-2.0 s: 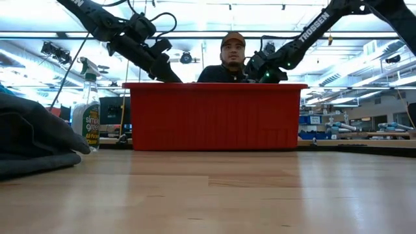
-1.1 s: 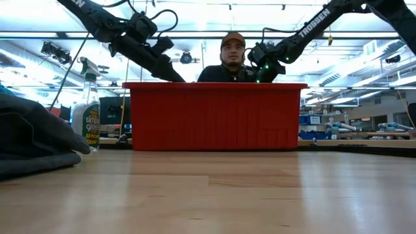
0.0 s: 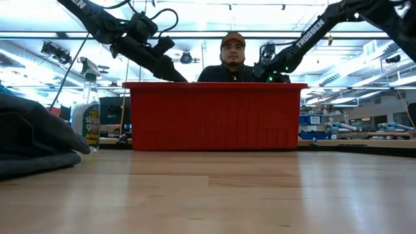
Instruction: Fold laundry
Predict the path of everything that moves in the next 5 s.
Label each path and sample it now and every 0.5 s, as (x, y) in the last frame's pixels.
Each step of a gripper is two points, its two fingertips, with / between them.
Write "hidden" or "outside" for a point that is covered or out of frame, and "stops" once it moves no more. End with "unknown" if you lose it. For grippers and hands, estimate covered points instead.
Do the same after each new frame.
red plastic bin: (215, 116) (217, 116) (218, 116) (219, 116) (219, 116) (219, 110) (218, 105) stops
dark blue towel: hidden hidden hidden hidden hidden hidden (258, 37) (272, 75) (299, 110) (327, 144) (327, 144)
robot's left gripper: (186, 84)/(187, 84) (186, 83)/(188, 83) (186, 84)/(187, 84) (186, 83)/(188, 84) (181, 82)/(185, 83) (184, 68)/(188, 68) (211, 25)/(213, 22) (230, 40)/(231, 27) (242, 80)/(250, 64) (248, 142)/(259, 132) (254, 118)/(262, 111)
robot's right gripper: (248, 128)/(254, 126) (262, 137)/(268, 136) (263, 139)/(268, 138) (260, 140)/(264, 140) (256, 126)/(256, 126) (253, 54)/(253, 54) outside (278, 60)/(278, 60) (323, 123)/(324, 128) (329, 136)/(334, 138) (286, 118)/(290, 119)

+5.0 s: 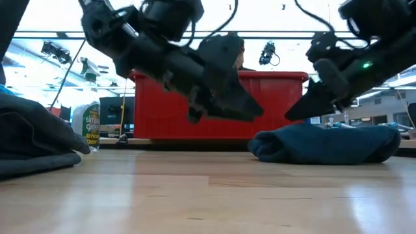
dark blue towel: (327, 144) (327, 144) (327, 144) (322, 144) (315, 145) (314, 145) (314, 145) (304, 127) (282, 94) (330, 133) (324, 138)
robot's left gripper: (254, 118)/(262, 111) (258, 128)/(265, 123) (250, 121)/(255, 116) (210, 86)/(212, 77) (230, 100)/(233, 94) (256, 144)/(263, 140) (258, 149)/(259, 149) (256, 97)/(256, 97) (239, 3)/(239, 3) (266, 93)/(266, 93) (279, 65)/(279, 65)
robot's right gripper: (286, 118)/(290, 119) (277, 104)/(280, 106) (300, 118)/(303, 118) (308, 138)/(311, 139) (302, 124)/(305, 125) (289, 139)/(293, 142) (293, 152)/(293, 152) (281, 101)/(282, 102) (283, 28)/(283, 28) (356, 117)/(355, 118) (329, 88)/(328, 89)

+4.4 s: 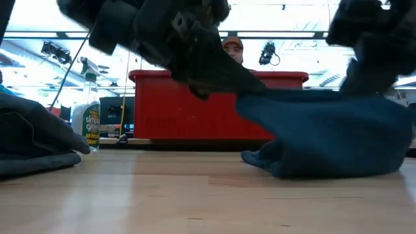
dark blue towel: (332, 132) (325, 137) (319, 142) (313, 147) (312, 148) (296, 148) (276, 148) (263, 143) (247, 111) (243, 90) (261, 93)
robot's left gripper: (258, 85)/(258, 85) (276, 65)/(276, 65) (267, 120)/(267, 120) (259, 118)/(263, 114) (243, 128)/(252, 119) (226, 140)/(242, 123) (225, 150)/(239, 139) (226, 151)/(235, 144) (230, 66)/(230, 65) (221, 54)/(221, 52) (217, 59)/(218, 57)
robot's right gripper: (343, 103)/(343, 104) (338, 94)/(338, 95) (322, 141)/(324, 142) (322, 136)/(332, 142) (319, 152)/(331, 163) (309, 151)/(318, 163) (297, 159)/(298, 161) (279, 152)/(280, 153) (260, 87)/(261, 89) (252, 69)/(253, 71) (272, 77)/(273, 79)

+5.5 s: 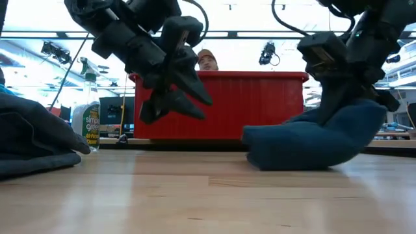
dark blue towel: (315, 140) (304, 139) (324, 146) (326, 144) (317, 143) (308, 146) (299, 149) (252, 111) (205, 72) (140, 38) (34, 41)
robot's left gripper: (203, 115)/(210, 102) (212, 109)/(219, 93) (217, 104)/(227, 88) (228, 38)/(233, 19) (209, 66)/(217, 49) (138, 104)/(148, 93) (104, 89)/(114, 79) (97, 84)/(107, 74) (98, 30)/(106, 19) outside outside
robot's right gripper: (322, 128)/(324, 129) (311, 123)/(312, 125) (337, 145)/(337, 145) (318, 126)/(318, 127) (309, 124)/(314, 133) (317, 155)/(335, 164) (295, 158)/(305, 168) (266, 150)/(267, 151) (214, 67)/(215, 68) (170, 14)/(170, 16) outside

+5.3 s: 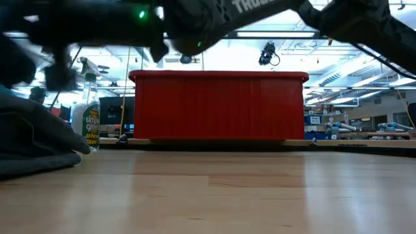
dark blue towel: (3, 62) (3, 91) (3, 66) hidden hidden (1, 88) stops
robot's left gripper: outside (104, 9)/outside (86, 20)/(88, 9) (42, 66)/(45, 53) outside (13, 58)/(28, 39) (123, 39)/(133, 31) (168, 57)/(175, 49) (186, 85)/(194, 79) (193, 94)/(200, 91) (189, 74)/(196, 70)
robot's right gripper: outside outside outside (78, 20)/(104, 48) (153, 35)/(167, 47) (203, 57)/(211, 62) (217, 73)/(224, 77) (221, 77)/(228, 83) (218, 75)/(226, 81) (235, 91)/(243, 92) (258, 134)/(264, 132)

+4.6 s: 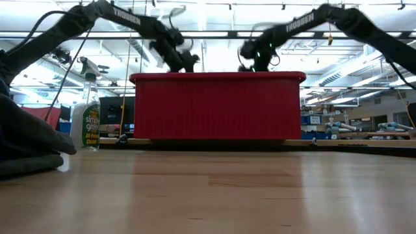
yellow cloth: hidden hidden hidden hidden (244, 78) (244, 52) (242, 38) (241, 47) (237, 75) (233, 104) (224, 107)
robot's left gripper: (191, 87)/(198, 83) (188, 75)/(195, 71) (185, 76)/(193, 72) (193, 73)/(200, 69) (210, 59)/(215, 55) (208, 19)/(212, 14) outside (235, 2)/outside outside (134, 48)/(133, 45) (135, 28)/(134, 22)
robot's right gripper: (243, 101)/(251, 101) (259, 139)/(264, 137) (258, 143)/(258, 143) (247, 101)/(247, 101) (241, 42)/(241, 42) outside outside outside (276, 4)/(276, 4) (365, 34)/(365, 34) (376, 12)/(376, 12)

